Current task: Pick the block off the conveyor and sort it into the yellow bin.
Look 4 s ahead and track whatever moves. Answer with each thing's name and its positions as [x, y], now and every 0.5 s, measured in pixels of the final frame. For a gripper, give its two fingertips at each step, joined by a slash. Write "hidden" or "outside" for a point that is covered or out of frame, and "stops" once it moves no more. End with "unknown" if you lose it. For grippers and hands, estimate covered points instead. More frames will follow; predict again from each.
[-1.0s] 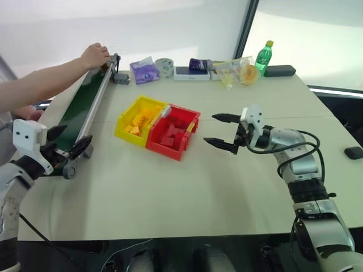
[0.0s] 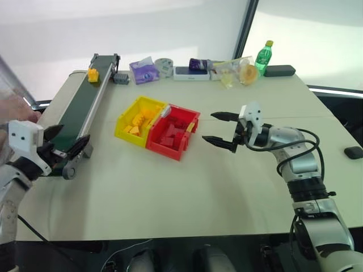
yellow toy block: [93, 75] [88, 84] [84, 94] [78, 104] [73, 116] [66, 129] [78, 133] [108, 127] [138, 120]
left gripper: [64, 125]/[90, 135] [33, 132]/[66, 136] [11, 154]/[48, 149] [12, 151]/[49, 146] [17, 142]/[52, 138] [46, 134]/[72, 133] [65, 131]/[85, 130] [92, 116]/[113, 117] [120, 101]/[141, 104]
right gripper: [210, 114]/[201, 137] [210, 115]/[201, 138] [208, 116]/[200, 138] [207, 115]/[199, 138] [200, 116]/[194, 140] [197, 118]/[192, 143] [199, 117]/[193, 142] [203, 114]/[195, 138] [206, 110]/[198, 133]

